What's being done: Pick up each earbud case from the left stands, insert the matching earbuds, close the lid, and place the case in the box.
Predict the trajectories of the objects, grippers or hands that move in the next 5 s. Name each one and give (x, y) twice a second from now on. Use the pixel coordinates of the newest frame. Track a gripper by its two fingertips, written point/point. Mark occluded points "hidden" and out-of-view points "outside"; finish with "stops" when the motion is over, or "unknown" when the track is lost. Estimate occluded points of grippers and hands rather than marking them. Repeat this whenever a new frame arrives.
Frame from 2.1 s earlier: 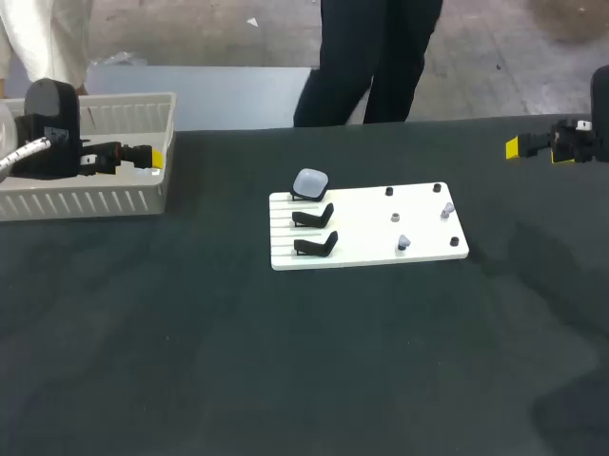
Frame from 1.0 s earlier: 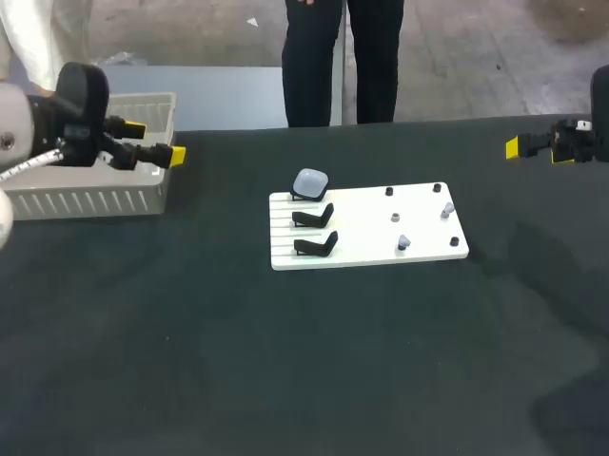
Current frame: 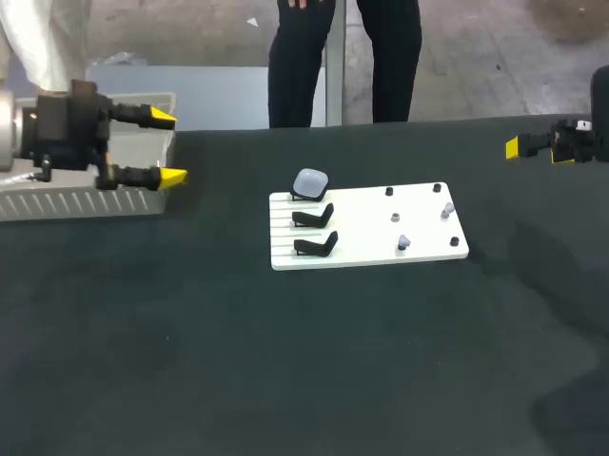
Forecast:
robot's left gripper: (175, 125)/(183, 173) (232, 147)/(238, 190) (267, 147)/(270, 187) (264, 153)/(271, 189) (280, 160)/(287, 195) (296, 164)/(302, 198) (308, 169)/(311, 199) (312, 176)/(314, 198) (313, 179)/(314, 198) (313, 182)/(314, 194) (312, 183)/(312, 191)

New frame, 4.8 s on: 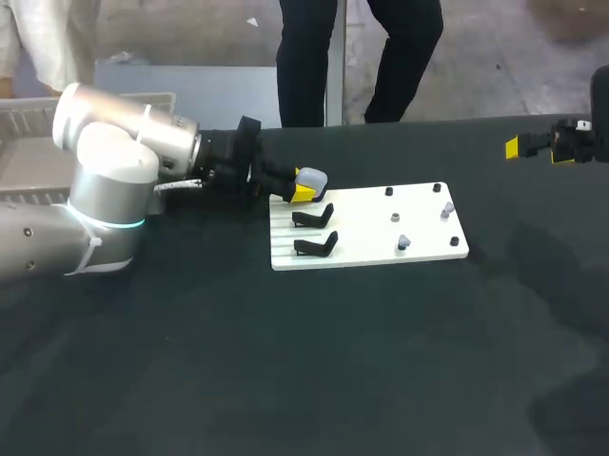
lavender earbud case: (310, 182) (304, 166) (324, 151) (354, 144) (372, 144) (368, 141) (358, 138) (351, 134) (352, 131) (349, 126) (348, 124)
robot's left gripper: (312, 185)/(313, 193) (306, 169)/(307, 177) (322, 151)/(324, 160) (357, 145)/(359, 155) (377, 145)/(378, 155) (376, 147)/(377, 158) (360, 139)/(362, 149) (356, 140)/(358, 150) (357, 134)/(359, 144) (356, 129)/(358, 140) (354, 129)/(356, 140)
robot's right gripper: (510, 154)/(553, 157) (510, 154)/(553, 157) (490, 158)/(533, 157) (427, 161)/(468, 156) (389, 158)/(428, 152) (383, 146)/(420, 140) (396, 141)/(436, 133) (441, 168)/(488, 157) (449, 193)/(501, 179) (442, 209)/(494, 193) (437, 214)/(489, 198)

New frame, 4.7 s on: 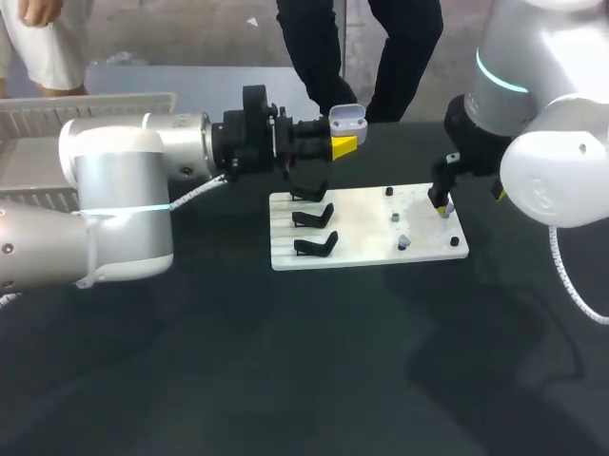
lavender earbud: (448, 209) (448, 209) (448, 209) (448, 209) (449, 209) (450, 208) (441, 179) (432, 157) (432, 150) (424, 142) (403, 133)
robot's right gripper: (443, 211)/(495, 196) (430, 219)/(482, 202) (435, 219)/(471, 207) (441, 217)/(464, 210) (445, 216)/(461, 211) (448, 212)/(457, 209) (438, 186)/(447, 182) (428, 161)/(439, 157) (429, 157)/(439, 153) (425, 147)/(437, 145) (403, 138)/(415, 142)

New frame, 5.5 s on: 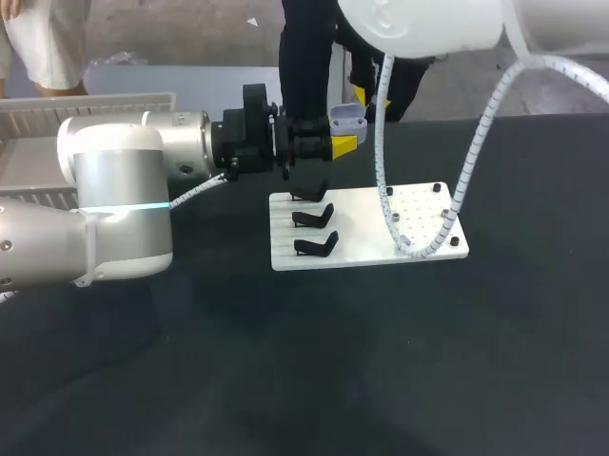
lavender earbud: (373, 102) (360, 107) (350, 111) (351, 112) (352, 113) (351, 112) (351, 114) (351, 116) (352, 119) stops
robot's right gripper: (373, 105)/(384, 110) (351, 97)/(361, 101) (351, 113)/(361, 116) (352, 112)/(362, 115) (354, 112)/(363, 116) (351, 114)/(361, 117) (351, 115)/(361, 119) (351, 117)/(361, 121) (352, 120)/(361, 124) (343, 120)/(365, 128) (331, 119)/(379, 129)

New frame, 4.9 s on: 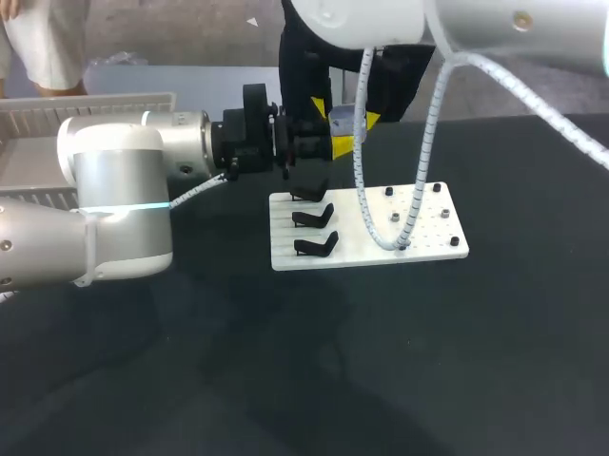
robot's right gripper: (332, 115)/(370, 125) (357, 158)/(424, 165) (387, 211)/(451, 223) (386, 235)/(449, 246) (385, 234)/(447, 247) (386, 242)/(445, 256) (388, 241)/(432, 254) (393, 244)/(419, 251) (396, 245)/(415, 250) (400, 247)/(411, 249) (401, 243)/(411, 246)

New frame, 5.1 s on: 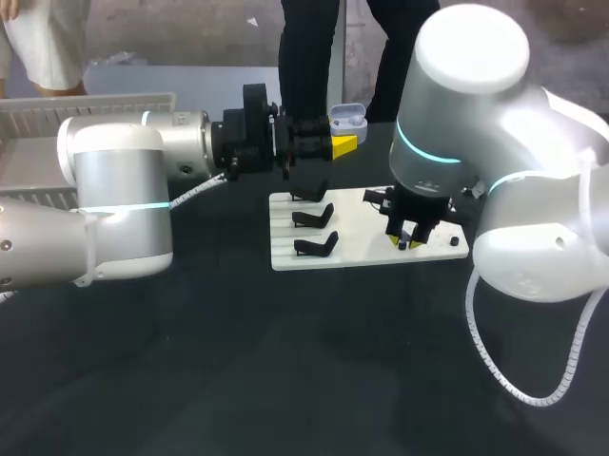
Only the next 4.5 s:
lavender earbud: (404, 238) (400, 223) (388, 196) (377, 169) (376, 165) (359, 136) (351, 122) (346, 114) stops
robot's right gripper: (400, 242)/(411, 245) (397, 230)/(408, 231) (382, 203)/(394, 201) (370, 173)/(382, 170) (372, 173)/(384, 170) (351, 138)/(363, 133) (341, 117)/(352, 113) stops

